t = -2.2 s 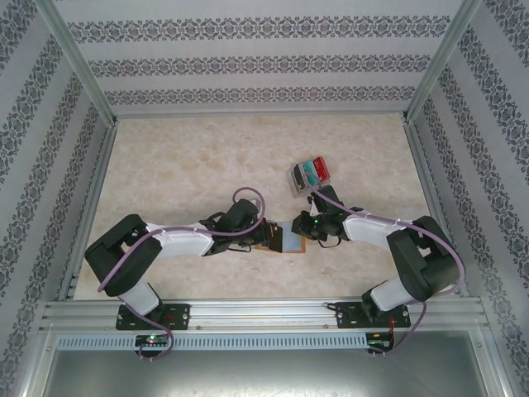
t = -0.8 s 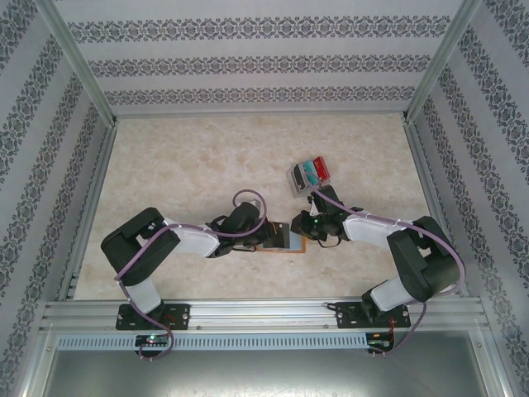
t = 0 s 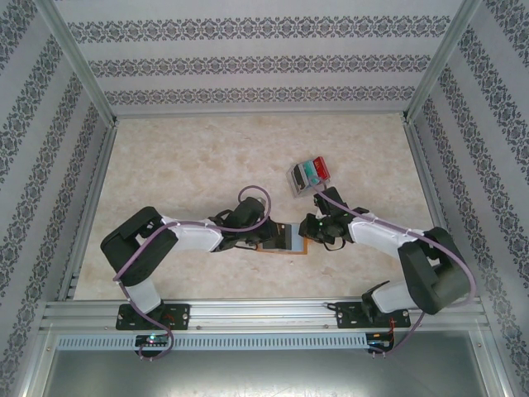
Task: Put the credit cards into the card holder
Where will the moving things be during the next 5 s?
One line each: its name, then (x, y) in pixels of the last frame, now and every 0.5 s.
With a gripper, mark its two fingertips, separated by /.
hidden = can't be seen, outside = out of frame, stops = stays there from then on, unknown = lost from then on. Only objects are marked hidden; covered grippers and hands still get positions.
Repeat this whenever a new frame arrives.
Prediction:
black credit card: (283, 237) (291, 238) stops
teal credit card: (310, 173) (310, 173) (310, 173) (310, 173) (310, 173) (310, 173) (310, 173) (310, 173) (309, 173) (300, 179) (280, 197)
clear rack of cards: (309, 176) (309, 176) (309, 176) (309, 176) (309, 176) (309, 176) (309, 176) (309, 176) (308, 177) (299, 183) (279, 199)
robot's left gripper: (275, 233)/(277, 232) (282, 236)/(287, 235) (282, 237)/(290, 235) (271, 236)/(282, 234) (268, 232)/(271, 231) (264, 239)/(266, 239) (265, 238)/(267, 238) (262, 214)/(273, 212) (243, 195)/(257, 190) (249, 178)/(262, 173) (247, 200)/(258, 194)
robot's right gripper: (302, 233)/(306, 234) (302, 234)/(305, 235) (302, 234)/(305, 235) (301, 230)/(307, 232) (289, 229)/(289, 229) (282, 239)/(282, 239) (290, 230)/(293, 231) (326, 161)/(346, 169) (312, 151)/(330, 160) (293, 163)/(308, 172) (284, 178)/(302, 182)

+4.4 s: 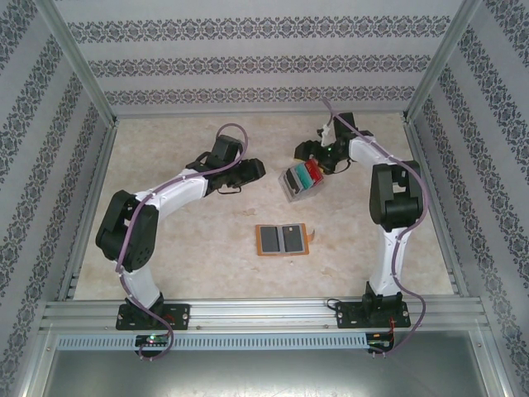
teal credit card: (303, 176) (282, 196) (281, 197) (281, 197) (281, 197) (281, 198) (281, 198) (280, 198) (280, 198) (282, 197) (288, 194)
clear rack of cards: (302, 180) (280, 198) stops
robot's left gripper: (249, 177)/(262, 172) (246, 200)/(257, 195) (253, 203)/(262, 197) (254, 201)/(265, 194) (257, 205)/(266, 199) stops
robot's right gripper: (295, 159)/(311, 168) (280, 179)/(299, 184) (282, 178)/(293, 178) (280, 190)/(290, 188) (282, 190)/(292, 188) (281, 195)/(291, 191) (279, 194)/(289, 190) (282, 192)/(290, 188) (283, 190)/(291, 187) (284, 188)/(287, 187) (284, 186)/(284, 186)

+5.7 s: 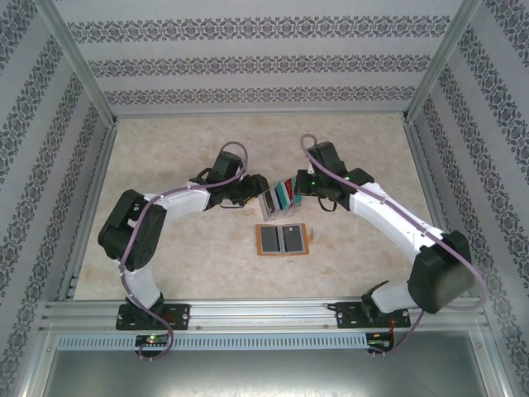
teal credit card: (296, 189) (290, 180) (287, 171) (289, 167) (298, 184) (302, 218) (305, 233) stops
robot's left gripper: (257, 196)/(268, 189) (269, 181)/(278, 175) (282, 175)/(283, 174) (285, 169)/(285, 169) (268, 188)/(277, 183) (250, 233)/(263, 230) (252, 241)/(260, 239) stops
robot's right gripper: (300, 183)/(300, 183) (298, 171)/(298, 171) (295, 168)/(295, 169) (292, 167)/(294, 171) (301, 183)/(301, 183) (306, 231)/(306, 231) stops

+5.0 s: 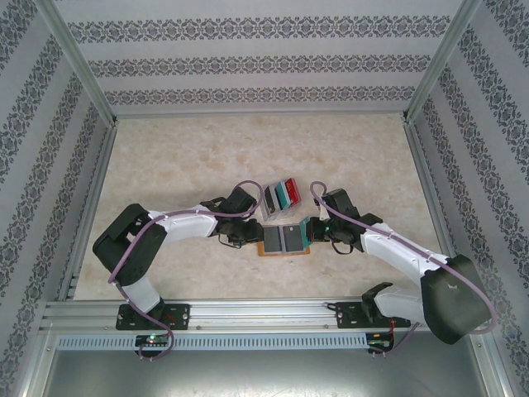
black credit card: (293, 238) (293, 238) (292, 238) (291, 237) (289, 236) (284, 236) (272, 239) stops
teal credit card: (306, 232) (306, 231) (306, 231) (304, 231) (302, 228) (293, 229) (285, 232) (288, 230) (286, 235) (283, 238) (281, 239)
robot's right gripper: (308, 231)/(308, 231) (307, 231)/(307, 231) (309, 232)/(309, 232) (306, 231)/(306, 231) (305, 228)/(305, 228) (296, 229)/(296, 229) (288, 231)/(288, 231) (290, 229)/(290, 229) (287, 235)/(287, 235) (285, 239)/(285, 239) (284, 238)/(284, 238)

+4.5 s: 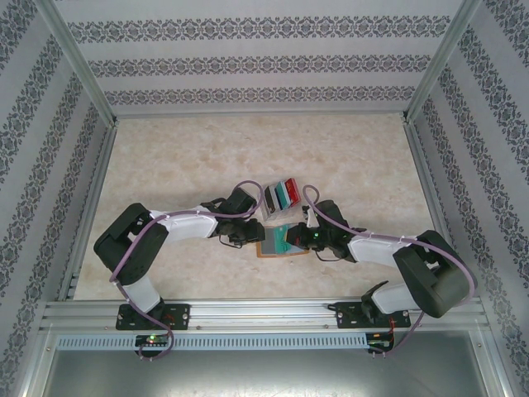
teal credit card: (283, 238) (281, 239) (278, 238) (277, 238) (277, 239) (273, 239) stops
robot's left gripper: (256, 240)/(263, 239) (256, 240)/(263, 239) (256, 240)/(262, 239) (256, 240)/(262, 239) (256, 240)/(262, 239) (257, 239)/(263, 238) (257, 238)/(262, 237) (257, 238)/(262, 237) (257, 238)/(262, 237) (253, 235)/(261, 234) (251, 213)/(262, 209)
robot's right gripper: (285, 239)/(285, 239) (284, 238)/(284, 238) (282, 238)/(282, 238) (277, 236)/(282, 239) (282, 238)/(287, 239) (277, 238)/(280, 239) (277, 235)/(283, 236) (277, 234)/(282, 235) (273, 230)/(277, 231) (276, 222)/(285, 223) (304, 186)/(317, 187)

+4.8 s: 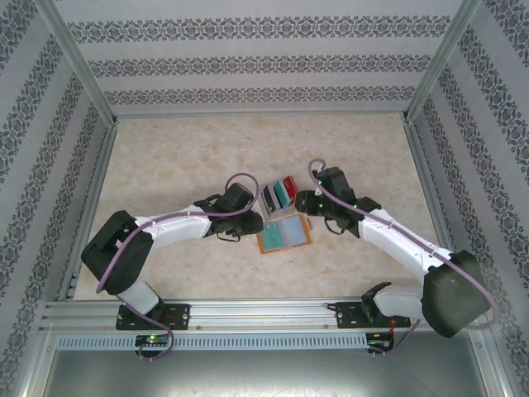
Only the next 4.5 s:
robot's left gripper: (250, 228)/(260, 227) (261, 191)/(269, 188) (258, 201)/(266, 198) stops
robot's right gripper: (299, 201)/(310, 202) (298, 183)/(312, 183) (296, 187)/(310, 186) (289, 186)/(304, 184) (290, 187)/(305, 185) (291, 186)/(305, 184) (293, 184)/(305, 181) (294, 184)/(300, 182) (291, 184)/(299, 182) (290, 188)/(299, 186)

